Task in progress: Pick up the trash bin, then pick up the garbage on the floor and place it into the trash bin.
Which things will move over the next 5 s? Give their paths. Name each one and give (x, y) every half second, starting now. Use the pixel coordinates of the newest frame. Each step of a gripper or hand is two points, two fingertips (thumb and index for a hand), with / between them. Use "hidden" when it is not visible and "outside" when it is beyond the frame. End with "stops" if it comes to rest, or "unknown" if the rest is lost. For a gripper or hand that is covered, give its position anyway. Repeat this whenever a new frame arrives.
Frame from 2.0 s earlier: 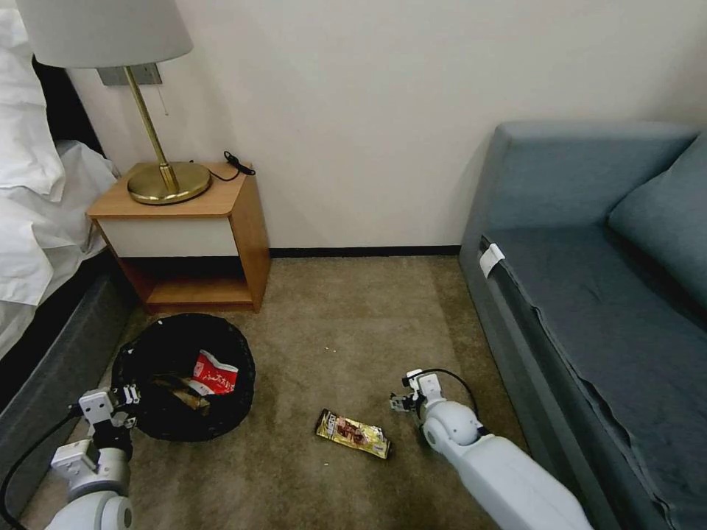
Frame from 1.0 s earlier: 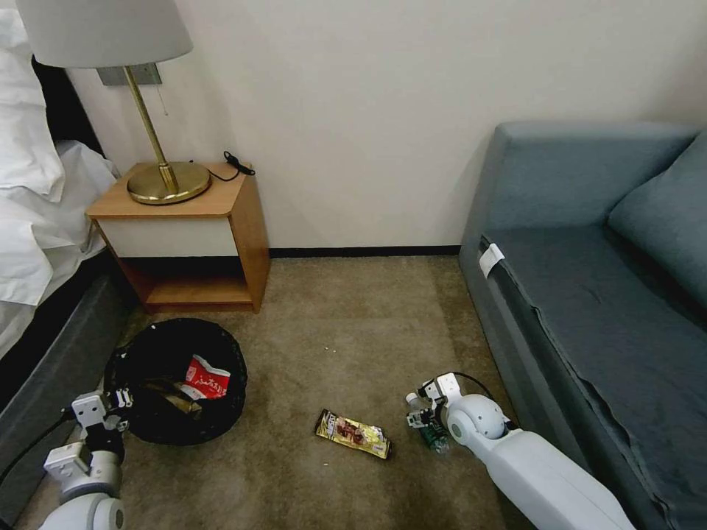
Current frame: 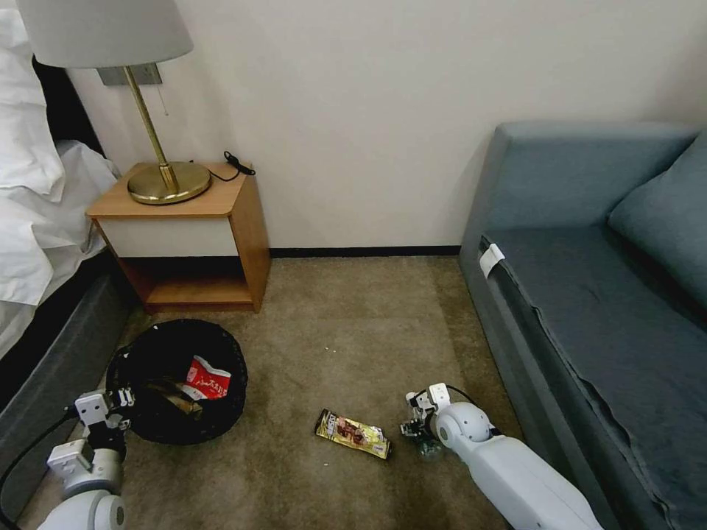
trash bin with black liner: (178, 381) (179, 381) (181, 381) (197, 380) (206, 380) (211, 381) (212, 383) (213, 385) (182, 381) (151, 378) (156, 380)
plastic bottle with green label: (423, 428) (420, 426) (398, 390) (322, 352) (267, 363) (228, 384) (221, 396) (214, 409) (184, 405) (157, 399) (161, 401)
red snack packet: (207, 380) (208, 380) (209, 380) (223, 379) (231, 378) (235, 378) (235, 380) (235, 382) (208, 379) (182, 376) (186, 377)
left robot hand: (123, 392)/(131, 394) (124, 391)/(132, 393) (125, 390)/(134, 392) (143, 388)/(152, 390) (156, 388)/(165, 390) (164, 388)/(173, 390) (163, 390)/(172, 393) (162, 393)/(170, 395) (129, 391)/(138, 393) (97, 389)/(106, 391) (100, 392)/(109, 394)
right robot hand: (429, 417)/(403, 430) (426, 418)/(410, 427) (404, 383)/(389, 392) (329, 344)/(313, 353) (272, 353)/(256, 367) (232, 368)/(217, 388) (231, 365)/(211, 389) (231, 362)/(205, 390) (270, 379)/(250, 407) (313, 400)/(301, 428) (334, 415)/(323, 443)
robot's left gripper: (124, 375)/(125, 375) (124, 375)/(126, 374) (125, 374)/(127, 373) (146, 372)/(148, 371) (161, 372)/(163, 372) (170, 374)/(171, 373) (167, 374)/(168, 373) (166, 375)/(167, 374) (128, 370)/(129, 370) (96, 372)/(98, 371) (95, 373)/(97, 373)
robot's right gripper: (430, 420)/(403, 427) (422, 422)/(411, 425) (400, 387)/(392, 389) (321, 341)/(312, 344) (248, 353)/(238, 358) (229, 372)/(218, 378) (233, 368)/(218, 377) (247, 360)/(208, 382) (300, 364)/(261, 387) (341, 405)/(308, 431) (370, 424)/(341, 456)

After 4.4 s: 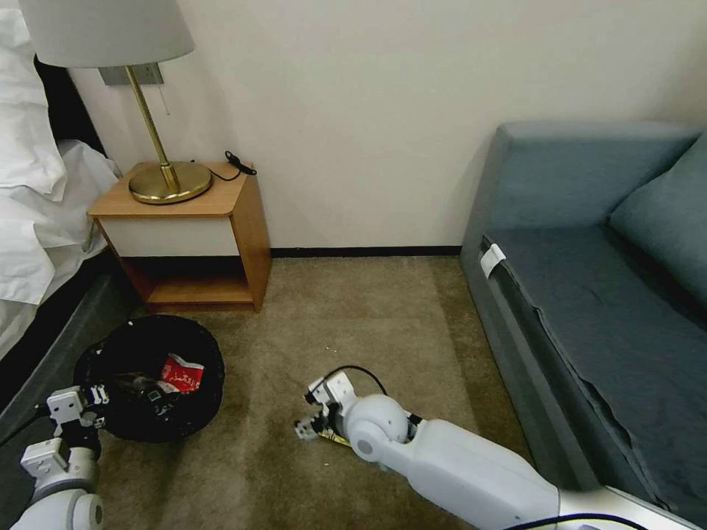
trash bin with black liner: (150, 378) (155, 380) (159, 382) (164, 384) stops
plastic bottle with green label: (156, 399) (160, 401) (165, 403) (169, 405) stops
red snack packet: (181, 375) (185, 377) (189, 378) (192, 380) stops
left robot hand: (96, 389)/(105, 391) (99, 392)/(108, 393) (103, 395)/(112, 396) (106, 397)/(115, 399) (112, 396)/(120, 399) stops
right robot hand: (309, 397)/(296, 425) (330, 412)/(319, 440) (350, 427)/(342, 455) (370, 442)/(365, 470) (371, 441)/(369, 465) (373, 441)/(377, 461) (374, 439)/(381, 457) (374, 434)/(381, 454) (374, 432)/(379, 452) (374, 435)/(373, 457) (374, 436)/(370, 460)
robot's left gripper: (95, 372)/(97, 372) (96, 373)/(97, 372) (100, 376)/(102, 375) (106, 379)/(108, 379) (111, 379)/(112, 379) stops
robot's right gripper: (333, 398)/(298, 424) (365, 420)/(335, 450) (379, 438)/(351, 470) (393, 437)/(365, 468) (392, 439)/(369, 464) (384, 450)/(380, 456) (382, 453)/(381, 454) (381, 446)/(381, 446) (382, 440)/(377, 445) (391, 435)/(372, 458) (394, 431)/(370, 459)

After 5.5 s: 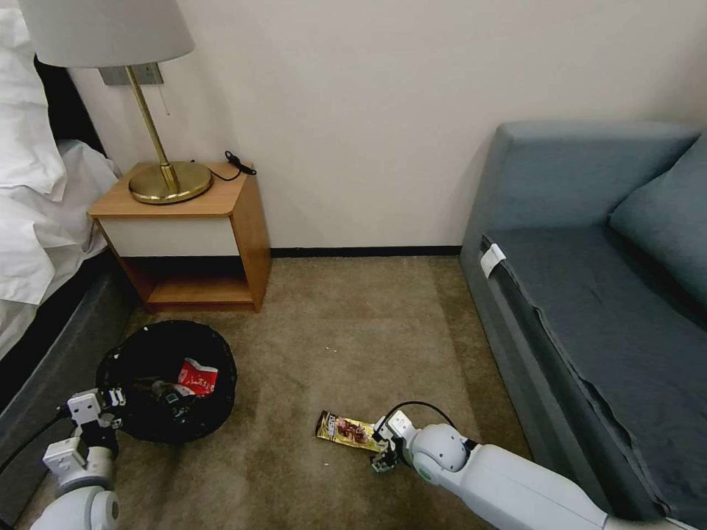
trash bin with black liner: (167, 382) (164, 381) (164, 380) (165, 380) (168, 380) (184, 377) (205, 376) (219, 377) (224, 377) stops
plastic bottle with green label: (172, 401) (170, 399) (169, 399) (171, 399) (173, 399) (187, 395) (207, 393) (220, 392) (225, 392) stops
yellow snack wrapper: (353, 433) (356, 429) (359, 422) (368, 408) (380, 383) (362, 340) (321, 336) (264, 358) (240, 368) (240, 373) (240, 388)
red snack packet: (196, 379) (193, 377) (193, 377) (195, 377) (197, 377) (212, 373) (231, 372) (246, 372) (252, 372) stops
left robot hand: (112, 392)/(120, 394) (109, 391)/(118, 393) (108, 390)/(117, 392) (110, 390)/(119, 392) (112, 391)/(120, 393) (128, 386)/(137, 388) (151, 384)/(159, 386) (167, 383)/(175, 385) (172, 383)/(180, 385) stops
right robot hand: (377, 437)/(373, 460) (379, 437)/(380, 455) (380, 434)/(384, 448) (382, 428)/(387, 438) (379, 411)/(384, 420) (360, 375)/(363, 382) (323, 376)/(322, 383) (273, 398)/(270, 406) (250, 405)/(246, 416) (247, 400)/(242, 416) (254, 381)/(239, 417)
robot's left gripper: (113, 376)/(115, 376) (110, 375)/(112, 374) (109, 374)/(110, 374) (110, 375)/(112, 375) (110, 375)/(111, 375) (129, 371)/(130, 370) (159, 366)/(160, 366) (166, 366)/(167, 365) (176, 363)/(178, 363) stops
robot's right gripper: (396, 433)/(373, 459) (397, 436)/(379, 457) (391, 443)/(383, 451) (389, 441)/(389, 441) (388, 418)/(388, 418) (367, 368)/(367, 368) (310, 377)/(310, 378) (271, 410)/(271, 410) (229, 430)/(229, 430) (244, 417)/(244, 417) (258, 397)/(243, 415)

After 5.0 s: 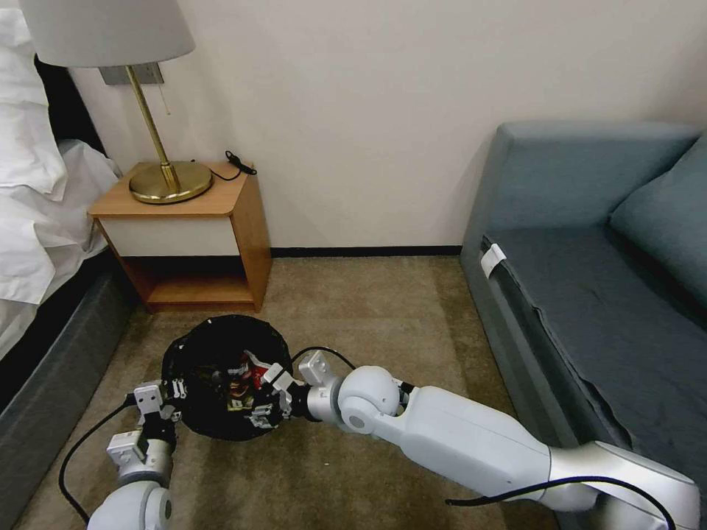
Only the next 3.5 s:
trash bin with black liner: (228, 378) (215, 363) (209, 368) (203, 377) (201, 388) stops
plastic bottle with green label: (228, 392) (224, 385) (215, 393) (209, 397) hidden (200, 411) stops
yellow snack wrapper: (240, 388) (234, 368) hidden hidden hidden hidden hidden hidden
red snack packet: (255, 372) (250, 357) (242, 361) (235, 368) (230, 377) stops
left robot hand: (175, 383)/(183, 385) (157, 374)/(168, 379) (147, 383)/(159, 386) (142, 388)/(154, 391) (140, 375)/(152, 384) (137, 347)/(162, 367) (146, 329)/(197, 356) (168, 321)/(214, 354)
right robot hand: (254, 381)/(239, 417) (313, 332)/(283, 357) (351, 345)/(319, 368) (374, 356)/(340, 378) (377, 354)/(342, 375) (385, 338)/(349, 351) (395, 325)/(358, 329) (404, 324)/(368, 324)
robot's left gripper: (178, 365)/(179, 365) (165, 362)/(166, 362) (146, 377)/(147, 376) (148, 391)/(151, 388) (120, 397)/(144, 379) (103, 355)/(159, 343) (146, 336)/(200, 338) (167, 329)/(220, 338)
robot's right gripper: (258, 397)/(243, 415) (303, 336)/(270, 361) (373, 351)/(341, 373) (373, 358)/(341, 380) (379, 360)/(347, 382) (389, 332)/(354, 346) (396, 329)/(360, 333) (406, 326)/(371, 327)

